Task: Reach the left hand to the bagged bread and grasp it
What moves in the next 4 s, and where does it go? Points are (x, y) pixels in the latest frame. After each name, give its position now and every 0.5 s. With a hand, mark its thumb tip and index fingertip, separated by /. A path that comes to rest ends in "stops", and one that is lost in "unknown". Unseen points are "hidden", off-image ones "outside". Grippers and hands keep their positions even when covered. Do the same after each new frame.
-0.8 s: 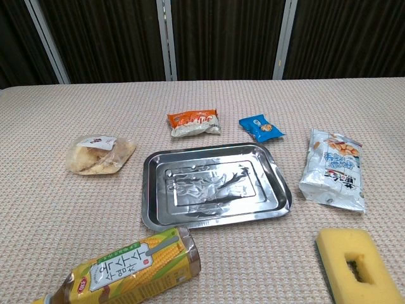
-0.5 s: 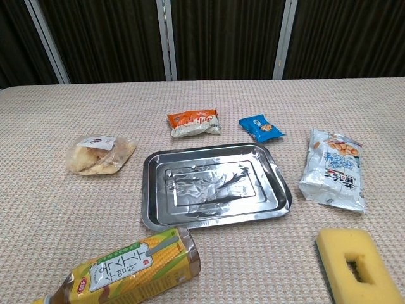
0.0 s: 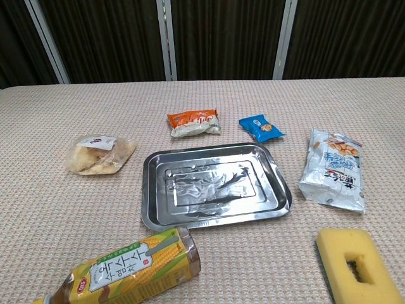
bread in clear plastic bag: (100, 155) (100, 155) (100, 155) (100, 155) (100, 155) (100, 154) (105, 120) (156, 137) (206, 161)
left robot hand: outside outside outside (40, 170)/(78, 110) (71, 168)/(103, 115) (96, 164)/(113, 129) (108, 126)/(114, 96) (153, 133)/(167, 97) (197, 150)/(221, 106)

